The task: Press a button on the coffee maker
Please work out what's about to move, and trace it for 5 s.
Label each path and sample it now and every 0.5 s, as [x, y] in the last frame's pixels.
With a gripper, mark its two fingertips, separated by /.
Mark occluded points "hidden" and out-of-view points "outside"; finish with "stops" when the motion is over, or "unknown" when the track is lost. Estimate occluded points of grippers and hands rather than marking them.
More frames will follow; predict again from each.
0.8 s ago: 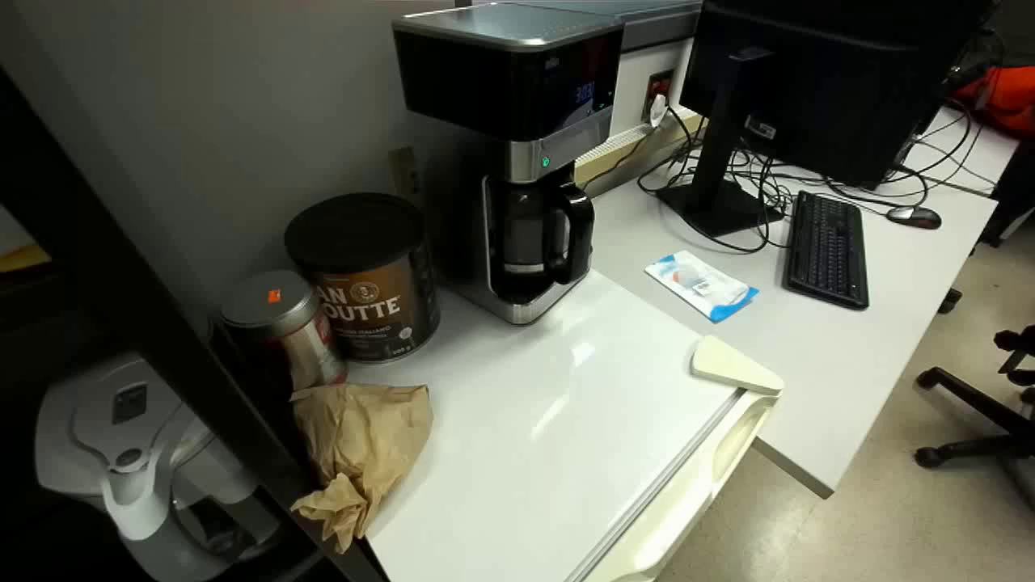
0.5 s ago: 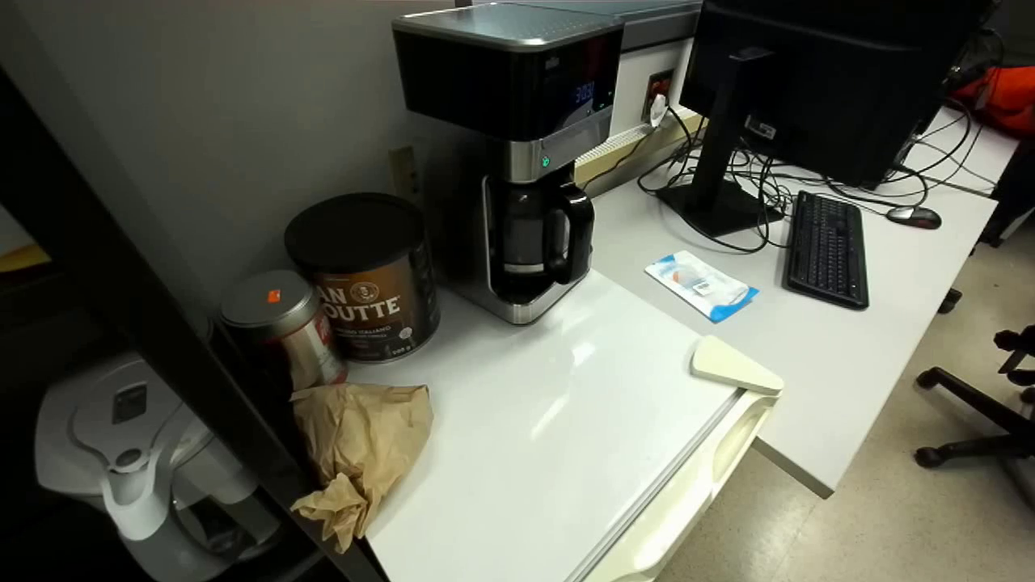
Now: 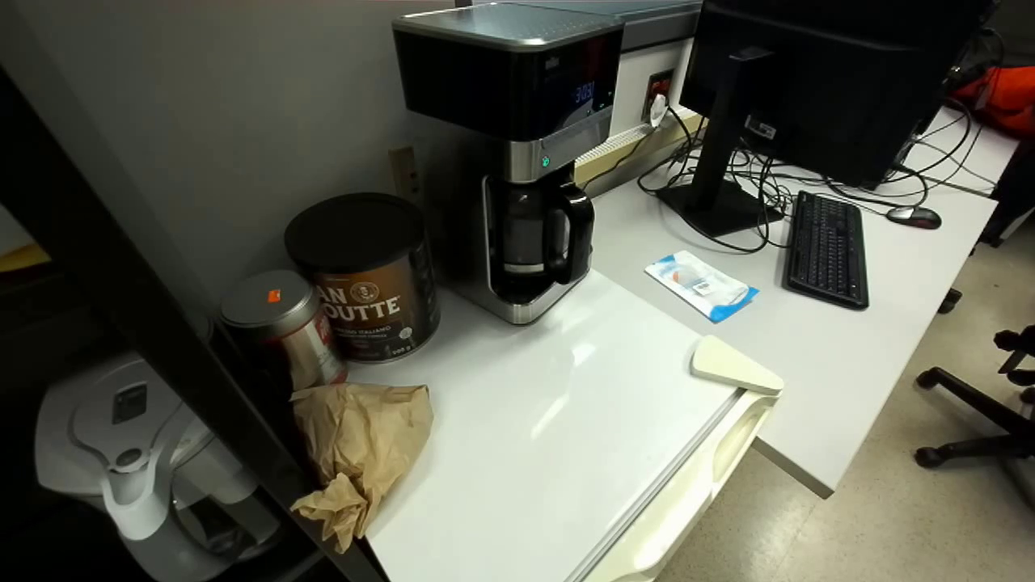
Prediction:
black robot gripper: outside outside outside [896, 55]/[904, 61] [773, 67]/[781, 73] [701, 84]/[709, 90] [638, 101]/[646, 106] [613, 111]/[621, 116] [607, 115]/[615, 120] [616, 114]/[624, 120] [650, 120]/[658, 126]

